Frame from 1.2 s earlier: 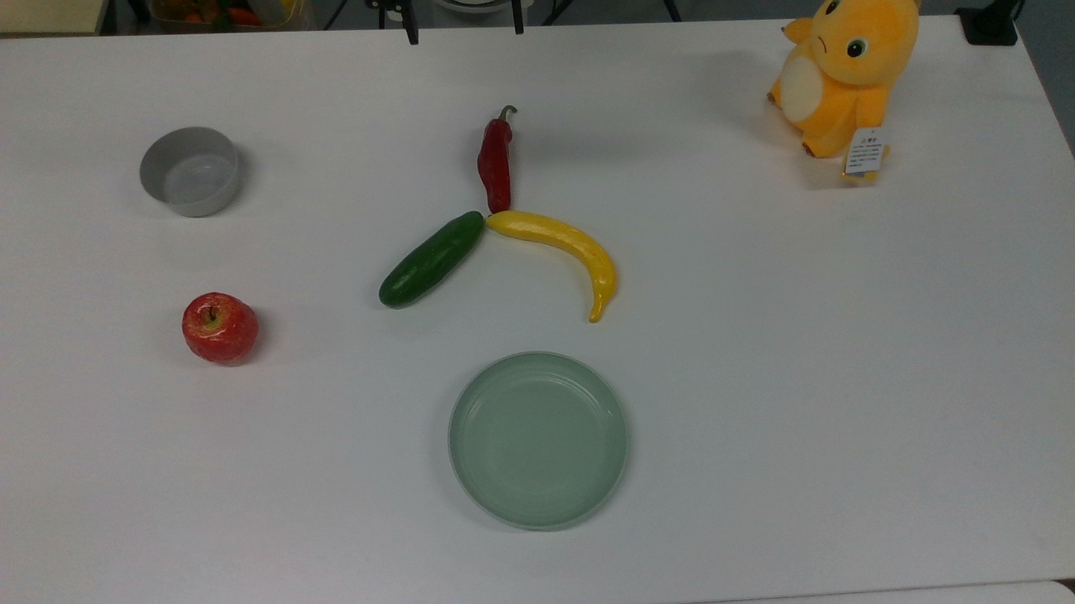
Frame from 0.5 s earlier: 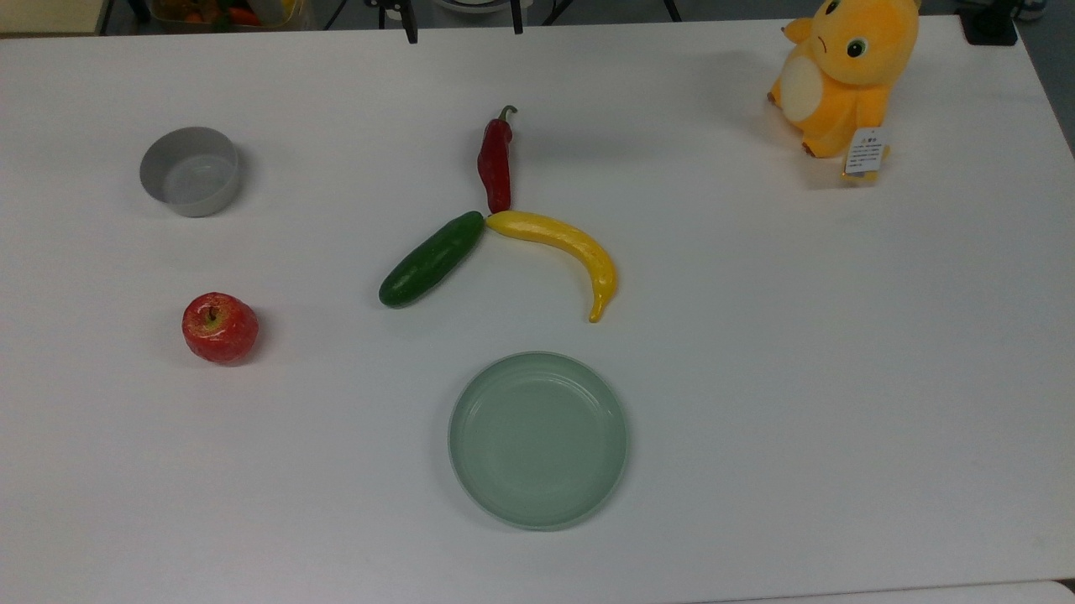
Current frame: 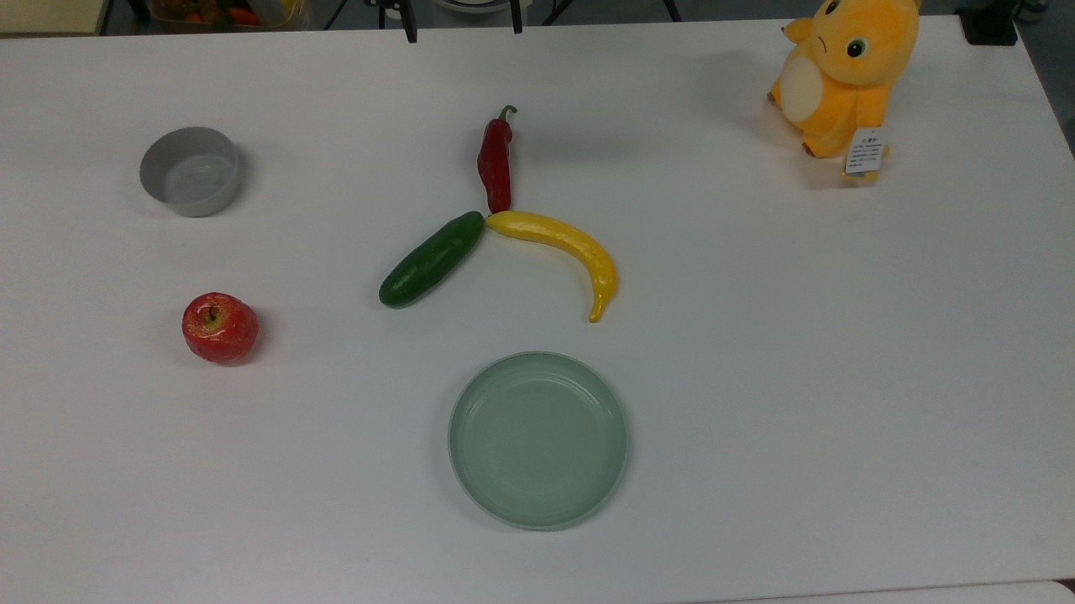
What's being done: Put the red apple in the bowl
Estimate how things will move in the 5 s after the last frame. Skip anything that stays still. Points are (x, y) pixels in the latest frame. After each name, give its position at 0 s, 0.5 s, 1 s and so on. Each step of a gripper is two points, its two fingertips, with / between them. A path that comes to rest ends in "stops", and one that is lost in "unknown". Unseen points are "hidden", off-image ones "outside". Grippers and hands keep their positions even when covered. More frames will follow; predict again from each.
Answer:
red apple: (220, 329) (220, 329) (220, 329) (220, 329) (220, 329) (220, 329) (220, 329) (220, 329) (220, 329) (206, 305) (214, 154)
gripper: (416, 34)/(512, 25) (416, 34)/(512, 25) (380, 35)/(474, 28) (235, 127)/(332, 122) (171, 245)/(262, 250) (166, 311)/(252, 318) (170, 325)/(254, 331) (181, 325)/(261, 329) (191, 329)/(256, 332) (175, 309)/(243, 315) (171, 156)/(247, 164)

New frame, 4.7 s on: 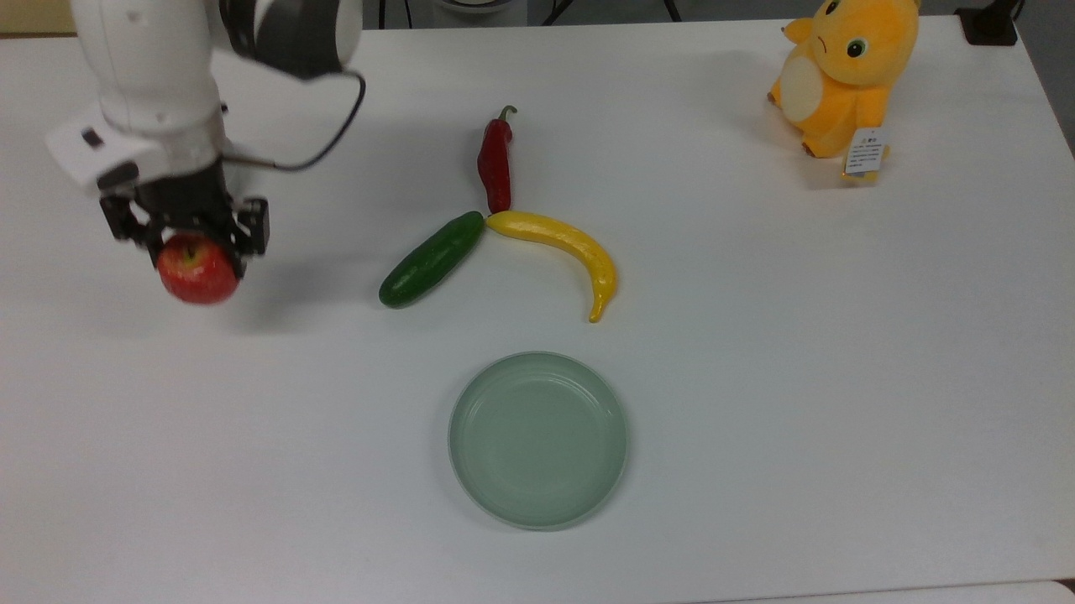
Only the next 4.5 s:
red apple: (198, 267) (221, 102) (224, 43) (196, 60) (176, 123) (182, 168) stops
gripper: (166, 271)/(237, 279) (182, 108)/(258, 116) (194, 34)/(266, 32) (161, 60)/(229, 55) (138, 125)/(204, 124) (152, 170)/(214, 168) (155, 174)/(217, 172) (131, 152)/(209, 155) (125, 71)/(218, 83) outside

